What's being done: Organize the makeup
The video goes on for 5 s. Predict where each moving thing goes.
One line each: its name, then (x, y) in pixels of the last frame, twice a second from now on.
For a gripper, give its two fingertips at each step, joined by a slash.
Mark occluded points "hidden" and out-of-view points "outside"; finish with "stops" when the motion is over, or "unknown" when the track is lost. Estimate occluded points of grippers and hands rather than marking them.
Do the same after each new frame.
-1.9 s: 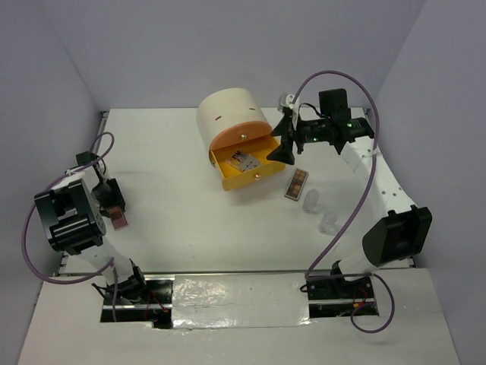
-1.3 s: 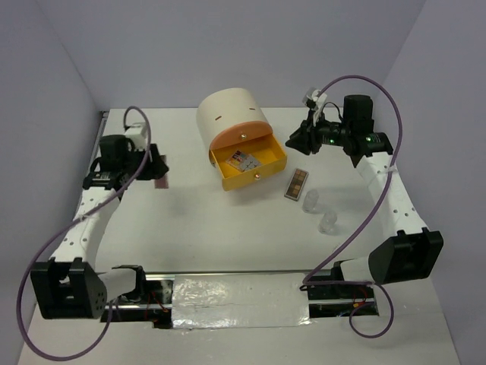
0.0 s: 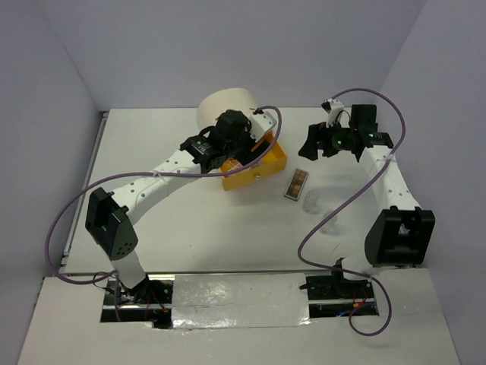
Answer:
brown eyeshadow palette: (296, 184) (296, 184) (296, 184) (296, 184) (300, 183) (308, 165) (315, 122) (282, 114) (250, 144) (253, 157) (258, 158)
robot's left gripper: (238, 135)/(254, 153) (209, 129)/(232, 142) (176, 164)/(201, 169) (172, 165)/(197, 168) (172, 165)/(197, 168) (175, 162)/(200, 166) (180, 162)/(205, 166) (178, 163)/(203, 166) (173, 168)/(197, 170) stops
robot's right gripper: (299, 153)/(316, 147) (297, 162)/(317, 166) (292, 172)/(313, 178) (287, 177)/(306, 181) (293, 177)/(305, 181) (306, 161)/(318, 167) (310, 114)/(323, 116) (259, 115)/(269, 100) (249, 150)/(252, 133) (249, 161)/(251, 135) (253, 170)/(252, 168)

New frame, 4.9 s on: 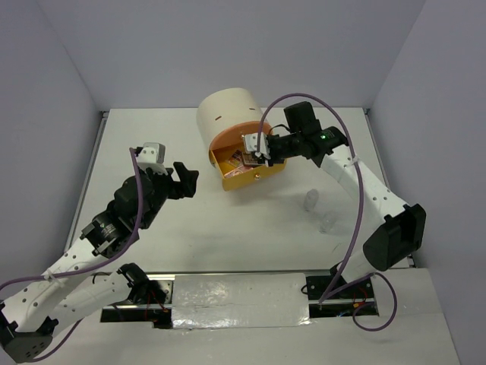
yellow drawer: (249, 163) (249, 163) (249, 163) (245, 157) (242, 152) (238, 144) stops
robot's left gripper: (173, 169)/(197, 171) (175, 168)/(199, 170) (176, 168)/(200, 171) (176, 171)/(200, 173) (177, 170)/(201, 172) (178, 171)/(202, 173) (181, 172)/(203, 173) (216, 172)/(217, 172) (228, 155)/(233, 160) (214, 150)/(227, 163) (220, 156)/(223, 158)
robot's right gripper: (251, 160)/(250, 156) (268, 199)/(268, 199) (261, 186)/(260, 184) (261, 186)/(258, 171) (252, 174)/(251, 158) (243, 166)/(247, 143) (242, 169)/(248, 145) (269, 157)/(270, 155) (270, 155)/(272, 152) (270, 156)/(272, 152) (269, 164)/(276, 148)

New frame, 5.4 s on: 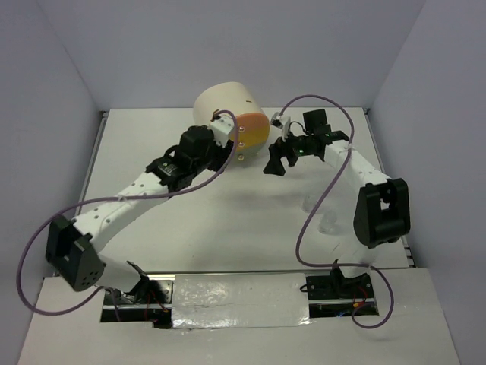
robot's left gripper: (213, 147)/(228, 156) (189, 164)/(209, 167) (180, 164)/(202, 164) (178, 165)/(200, 164) (178, 166)/(199, 165) (177, 170)/(198, 169) (178, 172)/(199, 171) (178, 173)/(199, 172) (176, 175)/(197, 174) (174, 174)/(195, 174) (178, 176)/(200, 177)
robot's right gripper: (264, 171)/(274, 157) (249, 167)/(260, 170) (242, 166)/(248, 172) (238, 156)/(242, 161) (237, 155)/(239, 159) (245, 168)/(247, 170) (250, 176)/(255, 182) (248, 166)/(260, 173) (241, 170)/(254, 167) (272, 173)/(281, 155) (300, 195)/(311, 174)

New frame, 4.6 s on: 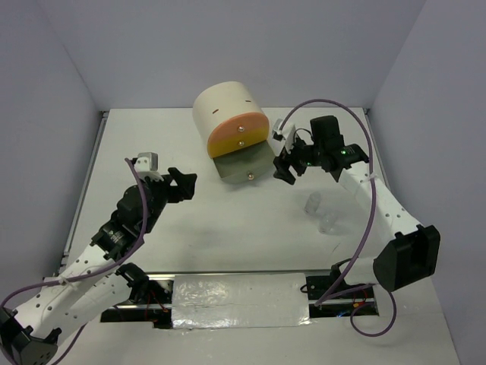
clear plastic bottle: (312, 204) (312, 204) (312, 204) (312, 203) (313, 201) (302, 194) (271, 178) (245, 167) (238, 162) (242, 160) (242, 160)
robot's left gripper: (174, 175)/(195, 174) (178, 176)/(200, 177) (177, 176)/(199, 176) (176, 177)/(198, 178) (175, 178)/(196, 178) (174, 178)/(195, 178) (175, 178)/(197, 179) (173, 177)/(194, 178) (171, 179)/(192, 178) (175, 180)/(195, 180) (226, 179)/(236, 184)
robot's right gripper: (275, 175)/(284, 157) (300, 196)/(310, 175) (306, 208)/(310, 187) (311, 210)/(310, 191) (317, 208)/(315, 192) (317, 208)/(315, 197) (284, 184)/(283, 171) (250, 170)/(249, 158) (243, 169)/(242, 157) (242, 169)/(243, 149) (290, 145)/(294, 138)

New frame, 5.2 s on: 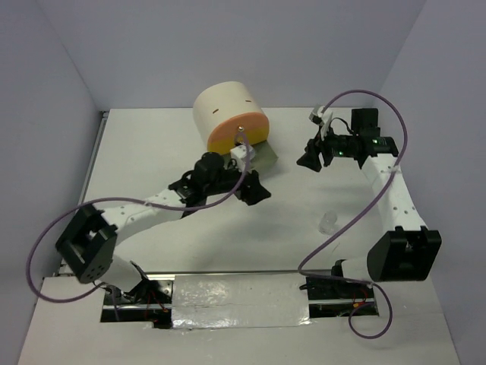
clear plastic bottle: (328, 222) (328, 222) (328, 222) (328, 222) (328, 222) (327, 220) (321, 214) hidden hidden hidden hidden
robot's left gripper: (259, 182)/(270, 194) (294, 210)/(301, 229) (308, 211)/(316, 229) (323, 210)/(330, 229) (328, 213)/(334, 228) (329, 217)/(332, 227) (320, 213)/(324, 224) (273, 183)/(279, 193) (254, 143)/(262, 154) (240, 149)/(248, 163) (245, 154)/(246, 156)
robot's right gripper: (297, 162)/(305, 150) (309, 163)/(319, 151) (313, 161)/(324, 149) (316, 160)/(328, 149) (316, 160)/(328, 149) (317, 161)/(329, 150) (320, 160)/(332, 150) (324, 156)/(337, 147) (323, 149)/(336, 142) (321, 151)/(333, 143) (302, 161)/(306, 154)

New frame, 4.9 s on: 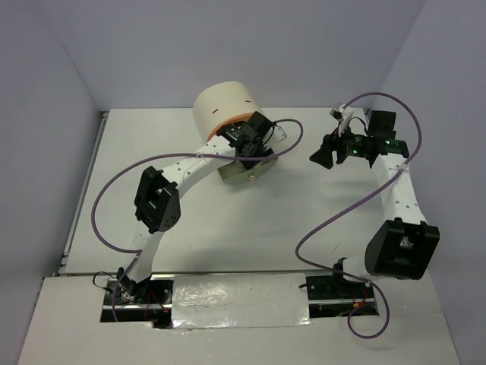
robot's left gripper: (241, 150)/(249, 162) (223, 138)/(223, 138) (194, 166)/(194, 166) (183, 167)/(183, 167) (182, 168)/(182, 168) (183, 169)/(183, 169) (183, 168)/(184, 168) (181, 169)/(185, 170) stops
robot's right gripper: (310, 158)/(320, 147) (276, 181)/(276, 180) (256, 161)/(256, 158) (249, 157)/(249, 154) (245, 155)/(246, 151) (246, 165)/(245, 162) (245, 174)/(243, 168) (259, 195)/(258, 193) (252, 188)/(250, 178) (245, 179)/(244, 163) (244, 177)/(242, 160)

